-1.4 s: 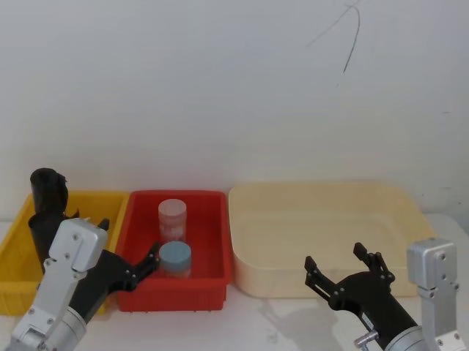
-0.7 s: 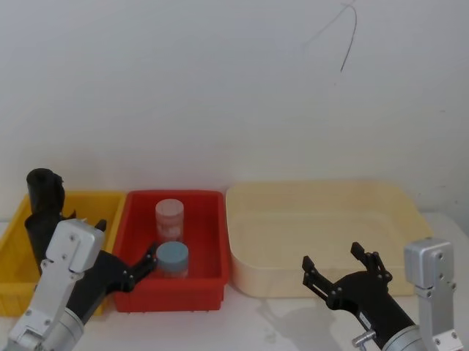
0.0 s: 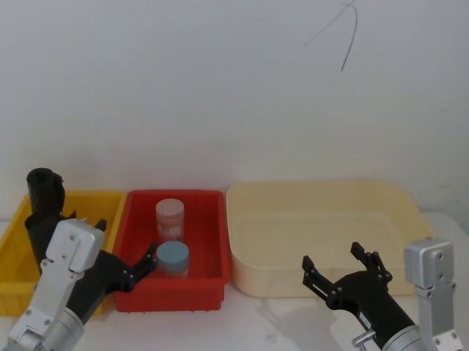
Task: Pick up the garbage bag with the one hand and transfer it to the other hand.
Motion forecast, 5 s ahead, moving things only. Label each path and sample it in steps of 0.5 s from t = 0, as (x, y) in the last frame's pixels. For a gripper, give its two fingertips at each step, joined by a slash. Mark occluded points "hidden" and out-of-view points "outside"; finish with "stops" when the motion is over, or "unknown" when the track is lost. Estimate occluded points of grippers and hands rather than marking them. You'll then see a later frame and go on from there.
black garbage bag roll: (53, 246) (53, 246) (53, 246) (53, 246) (53, 246) (52, 246) (52, 246) (51, 245) (55, 226) (59, 207) (88, 164)
robot's left gripper: (112, 221)/(159, 244) (105, 232)/(153, 256) (79, 257)/(128, 279) (51, 264)/(100, 282) (26, 250)/(77, 264) (11, 231)/(65, 242) (22, 222)/(73, 232) (34, 220)/(69, 227) (41, 219)/(66, 224) (47, 177)/(72, 182) (74, 122)/(98, 126)
robot's right gripper: (308, 258)/(355, 244) (308, 258)/(355, 244) (308, 258)/(355, 244) (308, 258)/(355, 244) (308, 258)/(354, 244) (308, 258)/(354, 244) (308, 258)/(355, 244) (308, 258)/(354, 244) (308, 258)/(354, 244) (308, 257)/(354, 243) (297, 243)/(342, 225)

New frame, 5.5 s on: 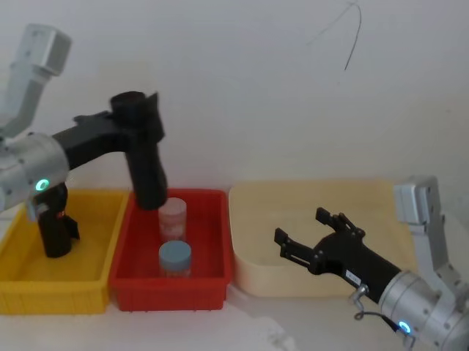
black garbage bag roll: (142, 150) (193, 156) (222, 159) (246, 163) (260, 168) (275, 173) (270, 182) (268, 183) (269, 180) (270, 178) (282, 162)
robot's left gripper: (135, 111)/(156, 118) (191, 118)/(211, 127) (230, 118)/(248, 130) (256, 126)/(273, 140) (275, 130)/(291, 146) (283, 133)/(299, 148) (275, 143)/(291, 155) (272, 147)/(289, 157) (271, 148)/(287, 158) (264, 146)/(293, 163) (243, 135)/(278, 154)
robot's right gripper: (277, 231)/(317, 210) (263, 215)/(301, 195) (255, 209)/(291, 189) (252, 206)/(287, 186) (252, 210)/(285, 189) (246, 209)/(276, 188) (243, 198)/(272, 176) (248, 190)/(266, 176) (248, 189)/(265, 176) (252, 178)/(271, 167) (266, 151)/(286, 144)

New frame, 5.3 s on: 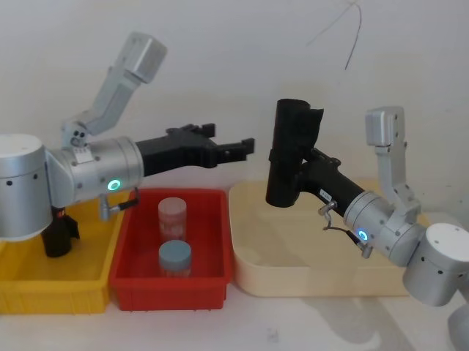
black garbage bag roll: (289, 152) (304, 158) (297, 198) (293, 222) stops
robot's left gripper: (219, 127)/(256, 145) (170, 127)/(211, 139) (138, 138)/(181, 147) (129, 141)/(173, 149) (126, 143)/(170, 150) stops
robot's right gripper: (272, 150)/(293, 143) (286, 156)/(307, 149) (278, 156)/(313, 145) (277, 145)/(316, 133) (257, 157)/(295, 140) (217, 188)/(256, 163) (188, 208)/(227, 181) (168, 234)/(205, 205) (159, 243)/(197, 216) (157, 248)/(196, 224) (151, 255)/(190, 234)

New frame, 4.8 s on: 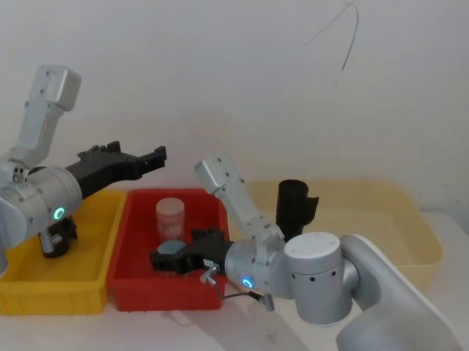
blue-lidded toothpick jar: (175, 263) (175, 263) (173, 263) (177, 260) (191, 226) (237, 171) (283, 156) (309, 151) (331, 146) (317, 227) (315, 231)
robot's right gripper: (153, 253)/(192, 231) (150, 259)/(189, 237) (154, 258)/(189, 239) (163, 253)/(188, 240) (174, 217)/(201, 207) (227, 147)/(254, 142) (279, 135)/(305, 135) (308, 125)/(333, 126) (325, 124)/(350, 126) (320, 129)/(359, 129) (298, 123)/(337, 115)

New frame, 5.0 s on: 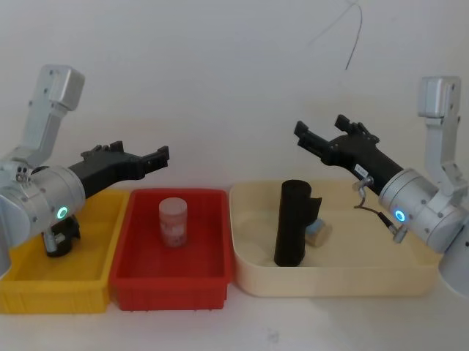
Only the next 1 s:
robot's right gripper: (298, 123)/(337, 115) (263, 136)/(304, 122) (249, 144)/(291, 126)

